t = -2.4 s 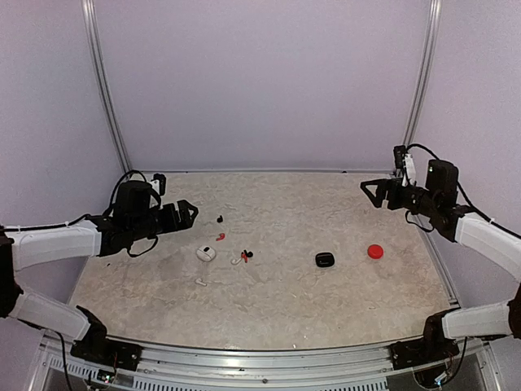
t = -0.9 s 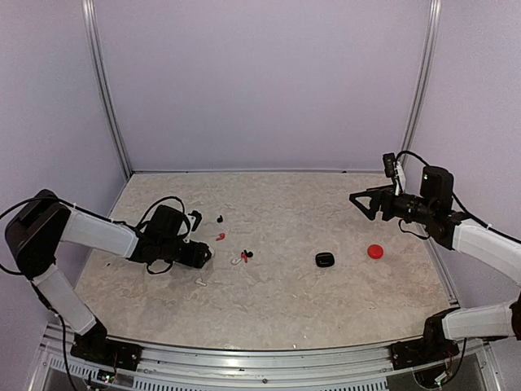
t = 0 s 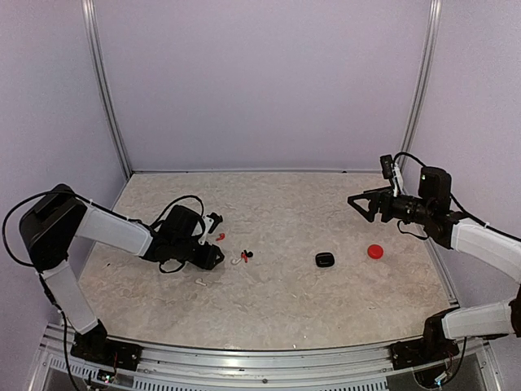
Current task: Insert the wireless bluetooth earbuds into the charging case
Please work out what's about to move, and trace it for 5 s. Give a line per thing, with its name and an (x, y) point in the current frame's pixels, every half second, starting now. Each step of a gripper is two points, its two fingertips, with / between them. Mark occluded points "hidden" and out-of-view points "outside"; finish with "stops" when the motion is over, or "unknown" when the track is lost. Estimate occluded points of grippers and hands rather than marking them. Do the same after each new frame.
white charging case: hidden (251, 248) hidden (286, 286) (287, 284) hidden hidden (291, 259) (299, 222) (302, 216) hidden
robot's left gripper: (208, 251)/(222, 258) (249, 246)/(260, 260) (281, 294)/(284, 311) (287, 280)/(288, 301) (293, 266)/(293, 290) (295, 265)/(295, 290) (296, 265)/(295, 291) (280, 236)/(290, 279) (258, 209)/(290, 246) (287, 212)/(307, 238) (292, 212)/(307, 232)
robot's right gripper: (349, 200)/(364, 195) (349, 203)/(364, 198) (349, 214)/(363, 210) (342, 238)/(349, 237) (322, 263)/(324, 262) (302, 277)/(303, 275) (296, 278)/(296, 278) (296, 266)/(296, 265) (304, 223)/(305, 221) stops

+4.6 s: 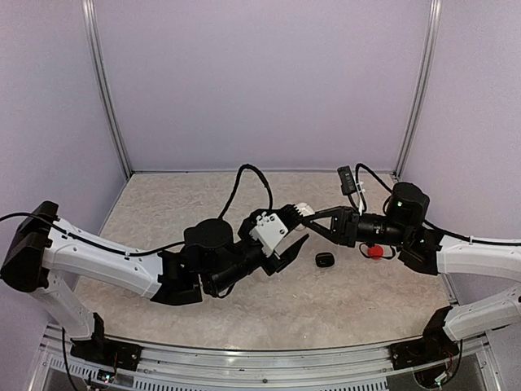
white charging case: (302, 216) hidden (296, 228) (295, 228) (298, 235) (296, 242) (296, 243) (296, 242) (298, 240) (303, 235) (303, 243)
robot's left gripper: (287, 211)/(306, 236) (292, 213)/(306, 231) (288, 225)/(299, 243) (288, 221)/(297, 241) (290, 227)/(299, 248) (293, 237)/(300, 257) (292, 237)/(299, 257) (292, 236)/(299, 256) (290, 233)/(300, 259) (276, 219)/(287, 245) (286, 227)/(292, 249)
robot's right gripper: (304, 221)/(305, 219) (303, 222)/(304, 221) (300, 226)/(309, 220) (305, 243)/(309, 230) (302, 244)/(303, 236) (299, 245)/(300, 242) (299, 252)/(299, 248) (298, 252)/(298, 249) (299, 251)/(299, 248) (306, 244)/(306, 238) (307, 253)/(305, 245)

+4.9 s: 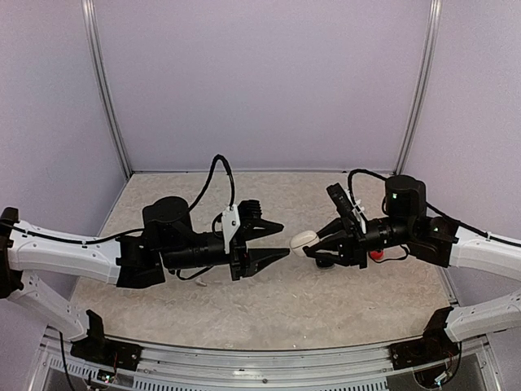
white charging case: (304, 243) (301, 243) (300, 241) (299, 244) (299, 252) (298, 254) stops
white earbud: (200, 282) (200, 282) (200, 282) (200, 282) (200, 282) (200, 282) (200, 282) (201, 282) (209, 285) (214, 288) hidden
robot's left gripper: (282, 229)/(288, 251) (293, 231)/(299, 249) (289, 228)/(295, 244) (280, 214)/(288, 228) (266, 211)/(276, 225) (220, 224)/(235, 230) (192, 266)/(207, 263) (188, 274)/(198, 271) (202, 278)/(211, 276) (213, 274)/(226, 275) (207, 284)/(223, 282)
robot's right gripper: (307, 253)/(306, 245) (304, 256)/(303, 248) (302, 254)/(302, 245) (302, 260)/(301, 251) (304, 268)/(303, 258) (302, 269)/(301, 261) stops

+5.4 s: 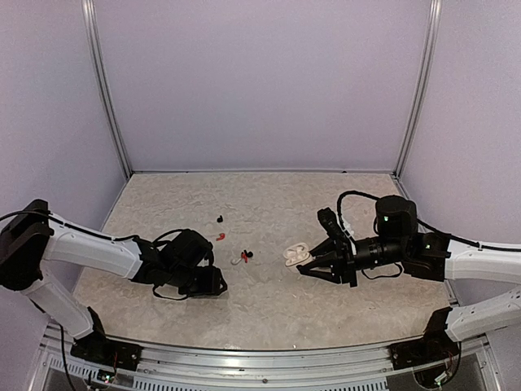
white charging case: (298, 256) (298, 257) (298, 257) (298, 257) (298, 258) (299, 259) (299, 258) (305, 243) (307, 230) (303, 227) (299, 226)
white earbud: hidden hidden hidden (217, 288) hidden hidden hidden hidden hidden (287, 209) (293, 212)
robot's left gripper: (211, 289)/(226, 287) (219, 282)/(232, 283) (218, 278)/(230, 283) (220, 279)/(230, 285) (218, 279)/(228, 286) (216, 281)/(224, 287) (219, 282)/(224, 286) (221, 229)/(227, 232) (248, 190)/(254, 194) (277, 203)/(283, 208) (293, 214)/(298, 219)
robot's right gripper: (301, 270)/(301, 262) (301, 271)/(301, 263) (302, 272)/(302, 263) (302, 272)/(302, 264) (302, 273)/(302, 264) (302, 273)/(302, 265) (302, 273)/(302, 265) (307, 255)/(308, 245) (311, 237)/(314, 226) (305, 234)/(307, 223) (296, 241)/(297, 230)

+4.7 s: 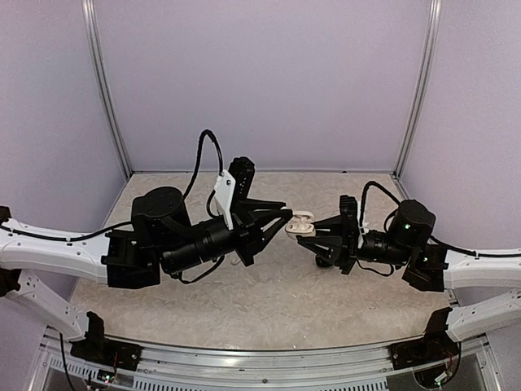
white charging case: (300, 226) (297, 226) (298, 230) (298, 228) (299, 227) (300, 223) (302, 218) (302, 219) (302, 219) stops
white earbud: (287, 209) (299, 214) hidden hidden hidden (305, 219) (309, 214) hidden hidden (308, 211) (307, 212)
robot's left gripper: (285, 207)/(290, 213) (297, 213)/(302, 218) (300, 218)/(306, 223) (303, 219)/(309, 226) (301, 222)/(312, 234) (288, 218)/(305, 236) (268, 203)/(301, 229) (276, 194)/(311, 214) (277, 199)/(311, 217) (277, 200)/(311, 218) (272, 201)/(305, 219)
robot's right gripper: (299, 240)/(301, 229) (293, 241)/(294, 231) (292, 245)/(293, 235) (292, 246)/(293, 236) (293, 246)/(294, 236) (297, 238)/(299, 228) (301, 230)/(305, 222) (298, 232)/(302, 224) (298, 232)/(302, 224) (299, 231)/(303, 223) (301, 228)/(305, 220)

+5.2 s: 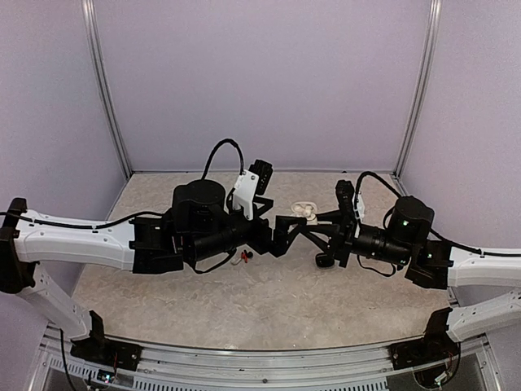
white charging case: (304, 215) (305, 218) (304, 223) (302, 229) (301, 232) (308, 226) (315, 224) (321, 223) stops
white earbud: (307, 212) (307, 216) (306, 221) (304, 227) (306, 231) (313, 227) (320, 225) (326, 224) stops
robot's left gripper: (271, 203)/(304, 221) (266, 211)/(296, 232) (267, 205)/(292, 229) (274, 206)/(300, 229) (276, 209)/(301, 232) (259, 196)/(286, 219) (212, 192)/(238, 197) (219, 254)/(235, 264) (224, 257)/(236, 268) (227, 260)/(237, 269) (232, 258)/(238, 264)
robot's right gripper: (301, 229)/(305, 221) (303, 231)/(307, 222) (302, 238)/(304, 229) (299, 245)/(300, 236) (298, 248)/(300, 238) (306, 242)/(308, 232) (320, 233)/(322, 226) stops

